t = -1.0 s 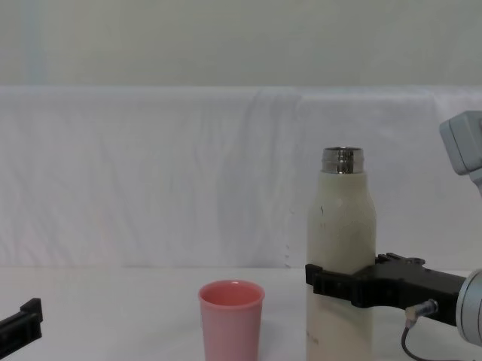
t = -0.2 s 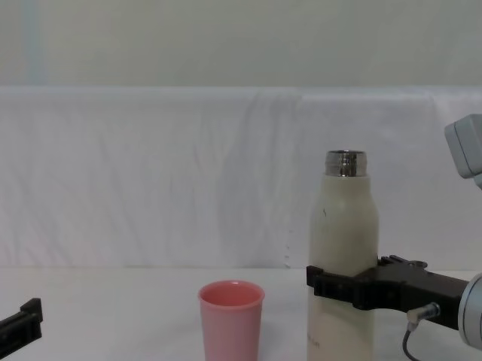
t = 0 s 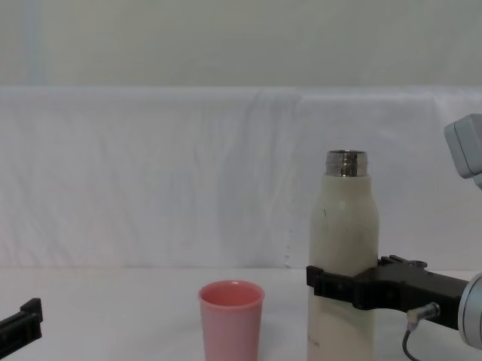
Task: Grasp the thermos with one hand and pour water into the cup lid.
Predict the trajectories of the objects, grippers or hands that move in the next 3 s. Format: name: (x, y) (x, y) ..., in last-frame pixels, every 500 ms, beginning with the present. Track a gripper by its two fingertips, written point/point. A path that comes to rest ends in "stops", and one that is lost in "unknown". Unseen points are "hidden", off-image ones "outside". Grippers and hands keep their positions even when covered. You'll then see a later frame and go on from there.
robot's right gripper: (307, 268)/(358, 258) (307, 268)/(358, 258) (311, 272)/(363, 261) (329, 273)/(382, 263) (330, 273)/(387, 263) (332, 286)/(392, 276) (330, 286)/(390, 277)

